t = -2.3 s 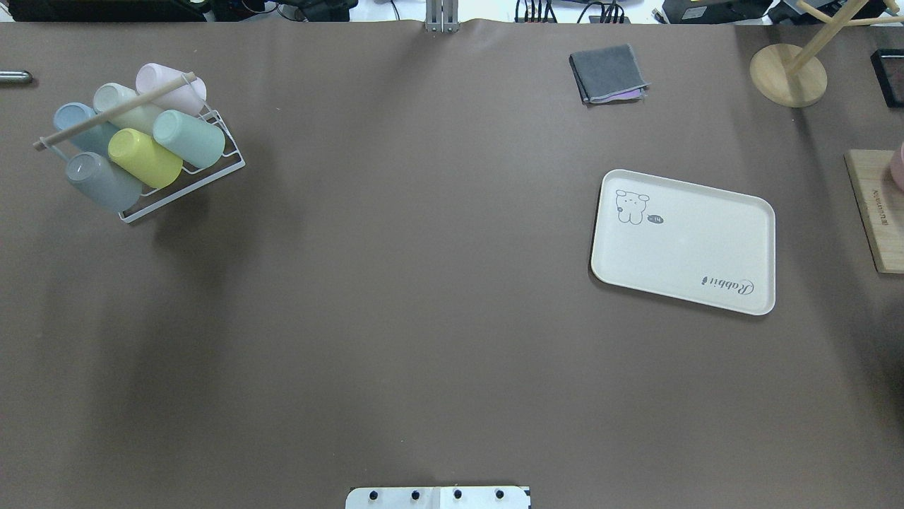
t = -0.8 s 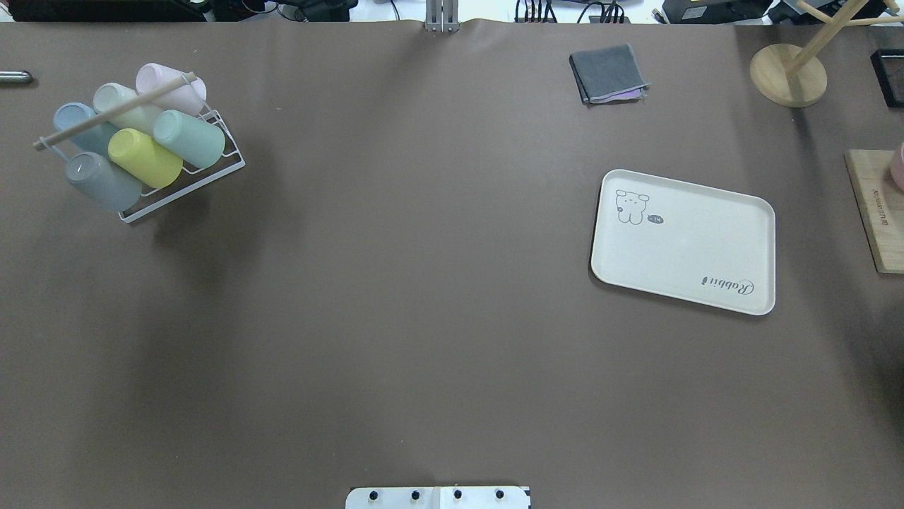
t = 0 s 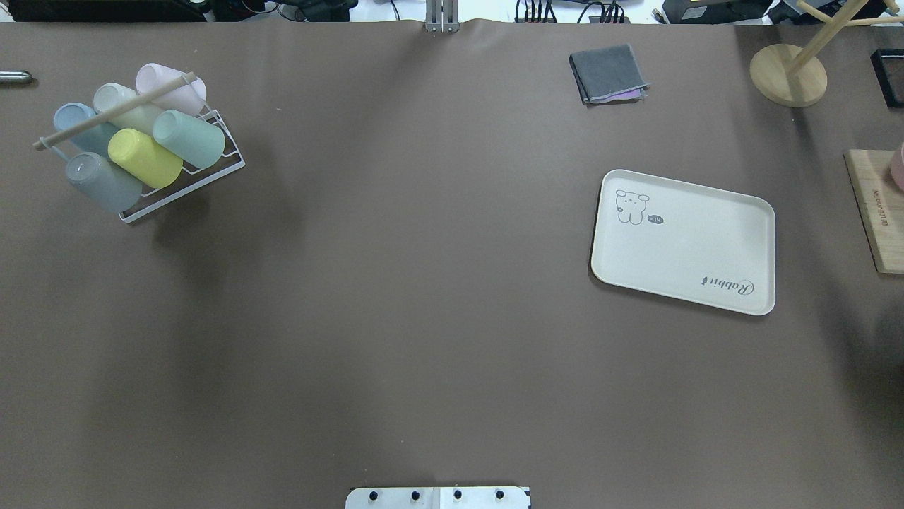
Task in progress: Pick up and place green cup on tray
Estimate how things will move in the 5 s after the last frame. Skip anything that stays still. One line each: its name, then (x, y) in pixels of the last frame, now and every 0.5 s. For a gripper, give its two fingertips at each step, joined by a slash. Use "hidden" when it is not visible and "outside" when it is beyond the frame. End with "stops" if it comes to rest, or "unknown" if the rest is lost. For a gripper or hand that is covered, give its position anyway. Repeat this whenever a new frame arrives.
white rectangular tray: (684, 242) (684, 242) (684, 242) (682, 243) (680, 246) (677, 249) (654, 247) (584, 246) (507, 275) (458, 290) (447, 288)
robot's left gripper: outside outside/(29, 95) (64, 10)/(91, 83) (113, 7)/(101, 72) (163, 49)/(131, 98) (187, 93)/(146, 129) (196, 111)/(156, 143) (201, 115)/(162, 146) (208, 119)/(168, 148) stops
robot's right gripper: outside (801, 208)/(856, 215) (753, 219)/(804, 227) (750, 233)/(795, 242) (753, 240)/(773, 245) (762, 247)/(764, 247) (746, 240)/(748, 240) (673, 231)/(674, 232) (581, 259)/(582, 259) (543, 266)/(545, 266) (535, 267)/(537, 267)

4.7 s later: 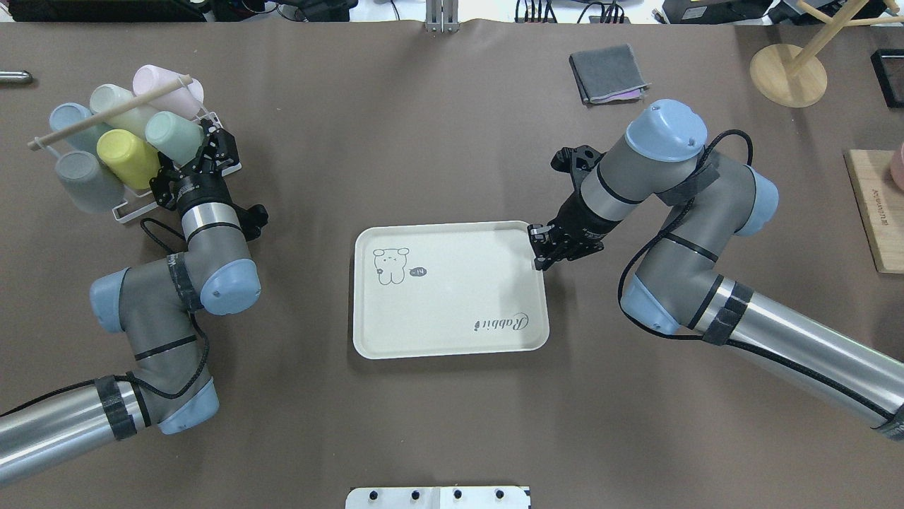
white rectangular tray: (451, 290) (446, 287) (437, 290) (433, 295) stops
green cup: (178, 139) (179, 139) (179, 137) (178, 136) (175, 130) (166, 122) (155, 114) (146, 105) (142, 88) (169, 87) (223, 108)
robot's left gripper: (205, 123)/(165, 152) (209, 123)/(169, 152) (209, 124)/(171, 151) (202, 124)/(174, 144) (201, 120)/(172, 140) (196, 112)/(163, 129) (185, 107)/(148, 121) (178, 100)/(138, 113) (177, 81)/(137, 95) (201, 78)/(168, 96) (265, 103)/(241, 122)
robot's right gripper: (538, 267)/(540, 267) (534, 267)/(536, 267) (525, 270)/(527, 270) (521, 272)/(523, 272) (534, 254)/(558, 258) (662, 197)/(703, 202) (894, 182)/outside outside outside stops

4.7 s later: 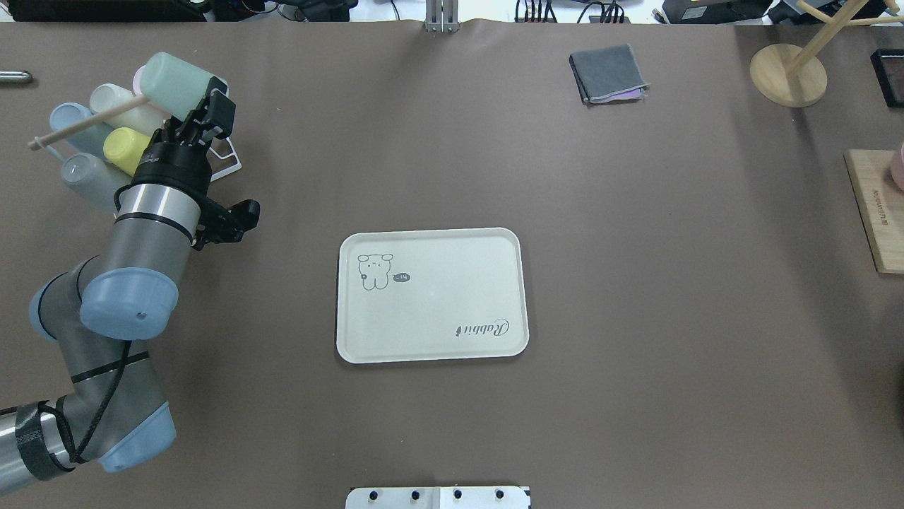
green cup: (181, 88) (243, 118) (305, 149) (356, 181) (404, 215) (434, 239) (443, 254) (443, 264) (442, 274) stops
robot's left gripper: (219, 83)/(189, 102) (284, 109)/(264, 129) (332, 133)/(325, 165) (363, 164)/(369, 207) (413, 202)/(425, 246) (442, 218)/(455, 257) (447, 237)/(460, 273) (445, 256)/(457, 291) stops

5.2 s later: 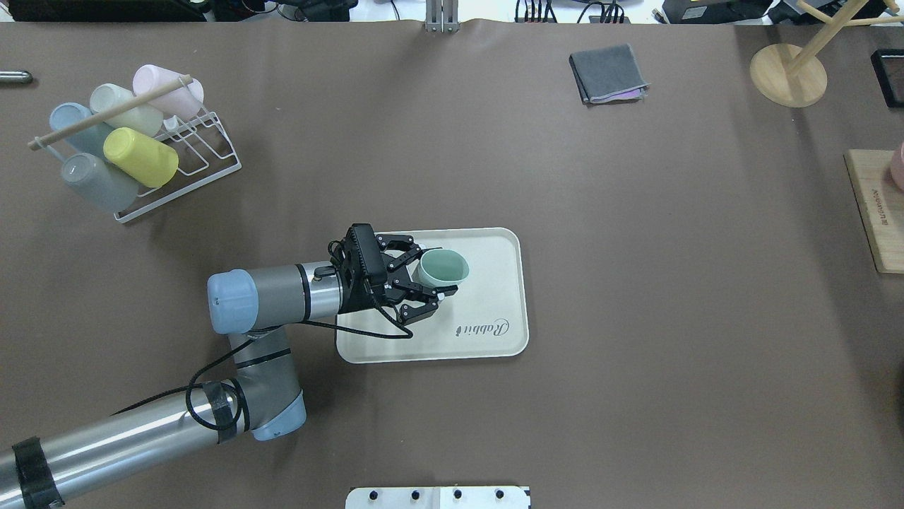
green cup: (441, 270) (413, 258) (393, 260) stops
robot's left gripper: (443, 255)/(456, 288) (423, 240)/(436, 275) (388, 231)/(405, 280) (396, 227)/(413, 279) (407, 191)/(430, 243) (351, 118)/(384, 166) (234, 62)/(281, 109) (103, 15)/(163, 50) outside/(18, 51) outside outside

